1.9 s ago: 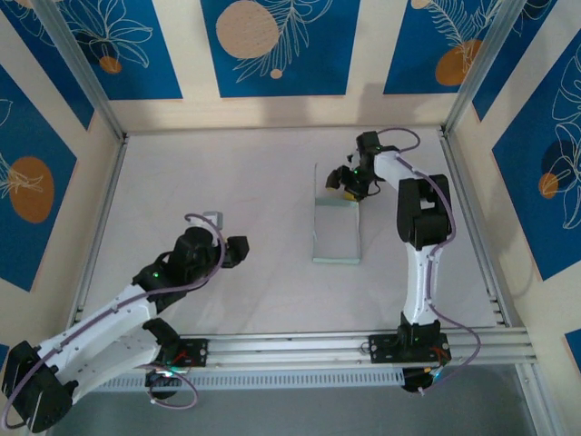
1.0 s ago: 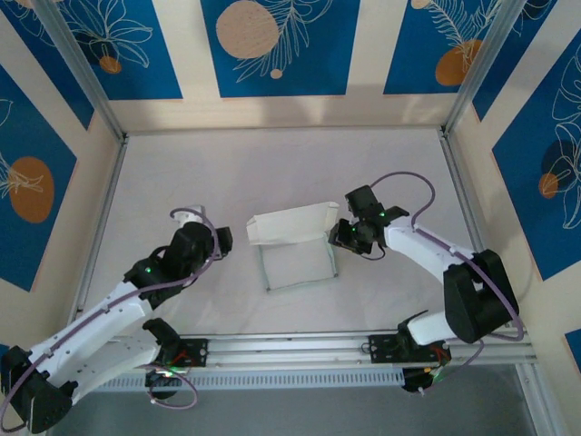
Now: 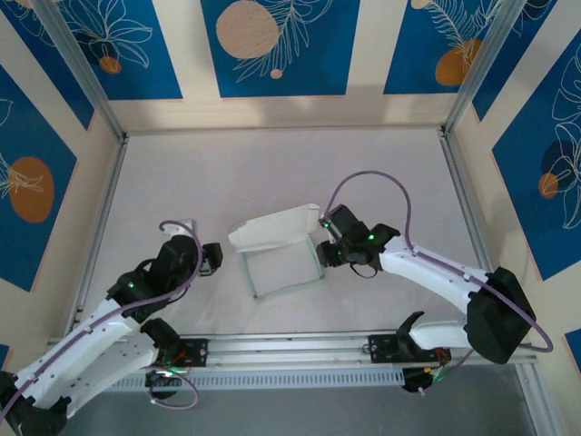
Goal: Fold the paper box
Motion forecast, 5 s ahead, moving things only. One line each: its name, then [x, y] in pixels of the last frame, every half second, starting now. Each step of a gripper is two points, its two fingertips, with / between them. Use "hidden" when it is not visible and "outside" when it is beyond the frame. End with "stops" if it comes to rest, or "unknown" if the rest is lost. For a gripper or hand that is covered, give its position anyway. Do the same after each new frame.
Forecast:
light green paper box: [279, 249] [279, 249] [280, 249] [281, 246] [290, 242] [301, 237] stops
robot's left gripper: [194, 249]/[216, 246] [202, 252]/[221, 250] [204, 251]/[223, 249] [204, 251]/[223, 249] [201, 250]/[221, 249] [219, 254]/[236, 256] [253, 251]/[267, 256] [265, 247]/[274, 250] [262, 246]/[271, 249] [263, 249]/[267, 250] [268, 242]/[268, 242]
robot's right gripper: [323, 254]/[335, 250] [309, 259]/[320, 254] [313, 254]/[317, 252] [319, 252]/[321, 251] [323, 251]/[324, 250] [340, 256]/[341, 256] [337, 259]/[338, 259] stops

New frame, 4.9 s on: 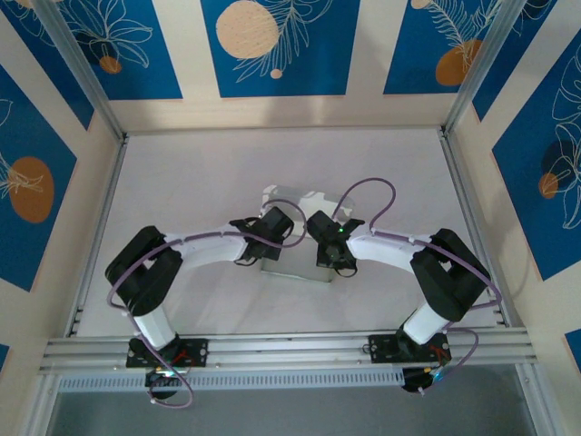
robot's left gripper: [268, 243]/[268, 243] [271, 241]/[271, 241] [273, 241]/[273, 241] [272, 241]/[274, 242] [258, 239]/[280, 243] [243, 222]/[269, 227] [228, 197]/[255, 206] [253, 191]/[272, 207] [272, 190]/[280, 198] [272, 194]/[274, 195] [270, 193]/[270, 193]
robot's right gripper: [333, 260]/[335, 260] [335, 260]/[336, 260] [336, 260]/[337, 260] [337, 260]/[338, 261] [326, 241]/[346, 246] [330, 219]/[350, 218] [339, 206]/[373, 197] [338, 215]/[366, 205] [335, 210]/[350, 203] [332, 200]/[341, 197] [331, 194]/[345, 190]

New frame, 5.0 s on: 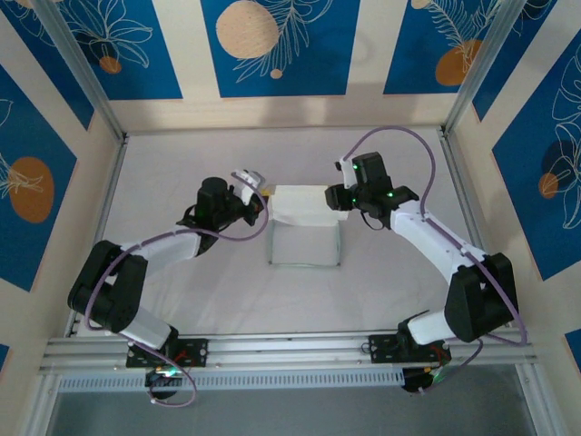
light green paper box: [306, 224] [307, 217] [308, 218] [306, 218] [304, 218] [306, 218] [306, 219] [305, 219] [303, 218] [300, 217] [297, 216]
robot's right gripper: [331, 194]/[345, 190] [335, 197]/[355, 192] [330, 185]/[348, 171] [332, 193]/[339, 187] [336, 192]/[337, 191] [339, 191]/[339, 190] [339, 191]/[340, 190] [339, 191]/[340, 190] [338, 193]/[340, 192] [338, 196]/[343, 193] [332, 201]/[334, 201]

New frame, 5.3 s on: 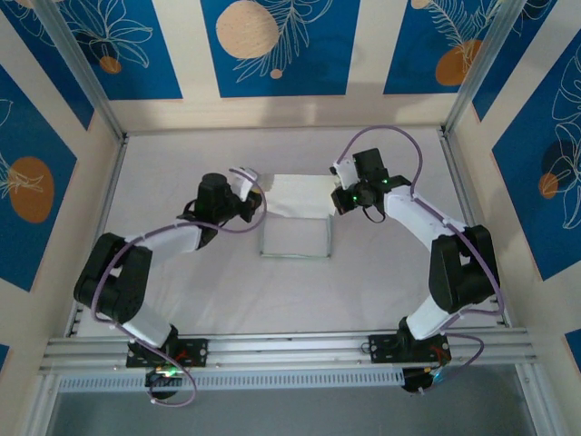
light green paper box: [297, 215] [294, 211] [292, 208] [293, 215] [298, 222] [304, 228] [310, 235] [314, 243] [318, 244] [321, 244] [325, 242]
robot's left gripper: [264, 192]/[264, 192] [260, 188]/[261, 188] [262, 181]/[262, 181] [263, 194]/[263, 194] [264, 203]/[264, 203] [271, 212]/[271, 212] [279, 217]/[279, 217] [286, 219]/[286, 219] [288, 221]/[288, 221] [290, 224]/[290, 224] [288, 225]/[299, 233]
robot's right gripper: [334, 199]/[334, 198] [328, 195]/[329, 195] [328, 188]/[329, 188] [327, 198]/[327, 198] [329, 208]/[330, 208] [335, 216]/[336, 216] [323, 223]/[346, 224] [330, 235]/[355, 235] [343, 244]/[361, 244] [351, 231]/[369, 244] [351, 245]/[366, 257]

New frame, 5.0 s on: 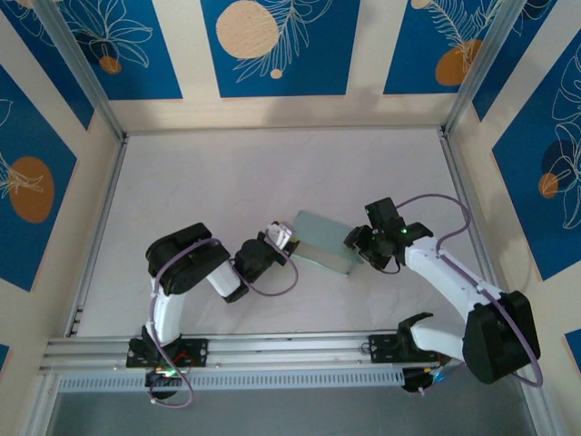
light green paper box: [325, 243] [327, 235] [325, 230] [322, 226] [322, 226] [322, 226] [318, 228] [314, 227] [313, 224] [311, 221] [315, 216]
robot's left gripper: [288, 224]/[298, 232] [285, 228]/[301, 242] [276, 232]/[292, 242] [275, 206]/[302, 213] [271, 221]/[293, 222] [280, 224]/[293, 224] [279, 220]/[284, 220] [282, 220]/[284, 219] [279, 219]/[280, 218] [278, 217]/[278, 217] [256, 212]/[270, 211]
robot's right gripper: [351, 244]/[366, 256] [352, 238]/[367, 249] [352, 232]/[367, 242] [349, 231]/[361, 237] [352, 233]/[357, 235] [348, 231]/[362, 236] [350, 215]/[372, 232] [339, 221]/[356, 239] [332, 221]/[349, 238] [326, 225]/[334, 235] [335, 218]/[340, 225]

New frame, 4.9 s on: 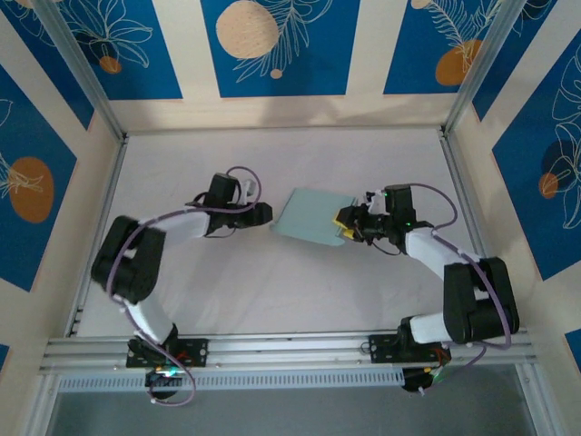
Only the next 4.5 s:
light green paper box: [314, 216] [320, 216] [317, 214] [307, 216] [299, 237] [290, 256] [288, 256] [288, 255] [286, 254] [281, 253]
robot's left gripper: [260, 218]/[273, 216] [276, 207]/[288, 236] [298, 213]/[299, 237] [297, 207]/[298, 218] [290, 216]/[290, 231] [283, 255]/[281, 268] [286, 244]/[287, 256] [252, 221]/[261, 226] [254, 235]/[261, 237] [254, 233]/[256, 233]
robot's right gripper: [334, 219]/[338, 226] [339, 219]/[342, 227] [338, 217]/[340, 226] [337, 214]/[340, 230] [353, 211]/[366, 226] [344, 233]/[362, 231] [336, 234]/[354, 233] [327, 243]/[343, 250] [324, 245]/[339, 255] [319, 247]/[336, 258]

